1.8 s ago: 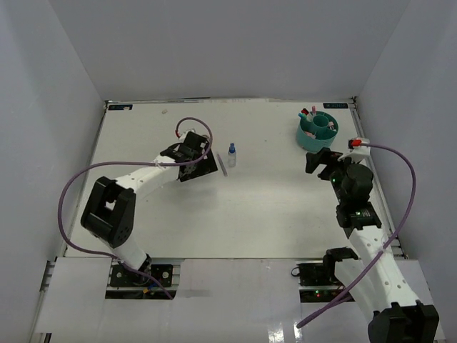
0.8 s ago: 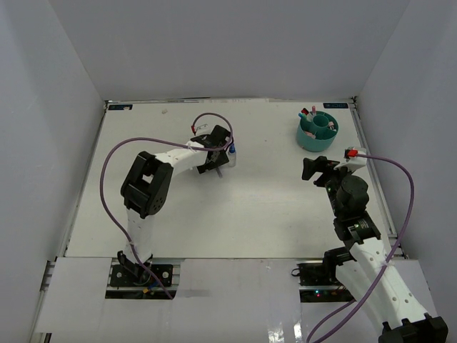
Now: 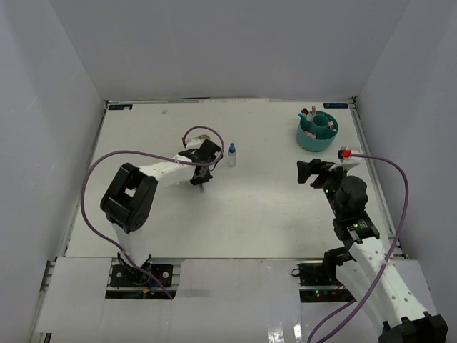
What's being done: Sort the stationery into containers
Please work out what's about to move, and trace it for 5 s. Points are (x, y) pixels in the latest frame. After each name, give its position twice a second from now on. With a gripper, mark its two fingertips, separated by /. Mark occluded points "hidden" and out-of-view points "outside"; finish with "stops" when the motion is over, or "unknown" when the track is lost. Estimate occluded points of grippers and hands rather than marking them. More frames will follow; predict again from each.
purple pen: (199, 181) (208, 153) (213, 166) (214, 166) (215, 165) (256, 137) hidden hidden (311, 132) stops
robot's left gripper: (199, 180)/(201, 180) (206, 158)/(208, 159) (213, 169)/(214, 171) (213, 169)/(214, 170) (211, 167)/(215, 172) (195, 158)/(215, 169) (174, 160)/(196, 161) (173, 160)/(195, 161) (173, 160)/(195, 161) (172, 161)/(195, 162) (182, 160)/(203, 161)
robot's right gripper: (298, 161)/(321, 161) (264, 167)/(280, 157) (229, 153)/(240, 142) (215, 157)/(221, 152) (216, 158)/(217, 157) (266, 126)/(269, 126) (315, 117)/(318, 118) (314, 117)/(316, 117) (304, 112)/(323, 115) (287, 132)/(307, 129) (281, 168)/(299, 163)

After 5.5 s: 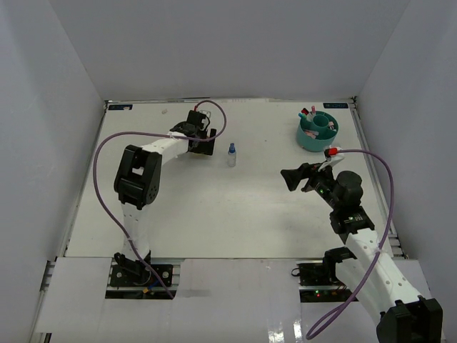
beige tape roll: hidden (201, 144) (198, 144) (206, 147) (214, 159) (215, 164) (215, 164) (219, 164) (235, 162) (301, 146) (328, 132)
robot's left gripper: (189, 148)/(208, 152) (193, 145)/(208, 148) (188, 154)/(199, 156) (196, 143)/(205, 149) (205, 159)/(212, 168) (207, 164)/(214, 173) (206, 164)/(213, 173) (206, 165)/(213, 174) (203, 160)/(217, 179) (191, 156)/(210, 169) (176, 157)/(198, 164)
robot's right gripper: (282, 170)/(300, 165) (282, 170)/(301, 166) (278, 174)/(295, 168) (255, 158)/(267, 146) (221, 160)/(231, 146) (213, 160)/(223, 149) (216, 161)/(223, 153) (218, 159)/(221, 157) (234, 154)/(237, 152) (306, 137)/(311, 137) (334, 126)/(338, 128)

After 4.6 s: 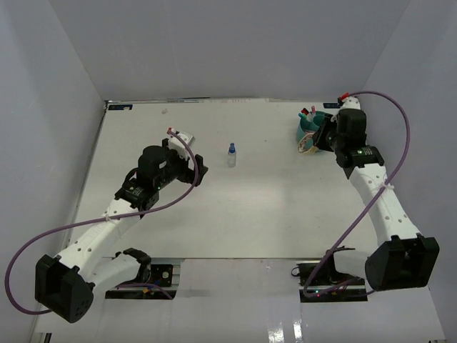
beige tape roll: (309, 144) (330, 130) (332, 129) (331, 131) (326, 132) stops
small clear bottle with blue cap: (232, 155) (232, 155) (232, 155) (232, 155) (232, 155) (232, 155) (232, 155) (232, 155) (232, 155) (233, 155) (278, 113)
robot's left gripper: (187, 156)/(207, 168) (175, 157)/(197, 164) (174, 157)/(196, 164) (174, 157)/(197, 164) (175, 157)/(197, 164) (175, 157)/(197, 164) (168, 157)/(191, 162) stops
robot's right gripper: (313, 136)/(318, 137) (337, 122)/(342, 124) (341, 120)/(345, 122) (339, 121)/(342, 124) (332, 121)/(340, 128) (318, 113)/(333, 119) (246, 138)/(263, 127) (227, 152)/(240, 140) (224, 150)/(232, 142) (228, 147)/(231, 144) (293, 99)/(299, 98)

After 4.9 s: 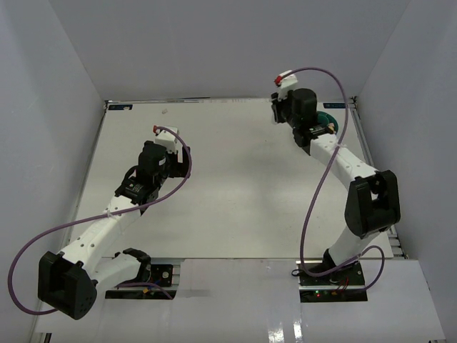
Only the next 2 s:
small clear bottle with blue cap: (275, 113) (297, 114) (319, 116) hidden (321, 122)
robot's right gripper: (273, 106)/(278, 104) (319, 93)/(325, 93) (321, 107)/(327, 107) (322, 110)/(327, 110) (313, 111)/(334, 112)

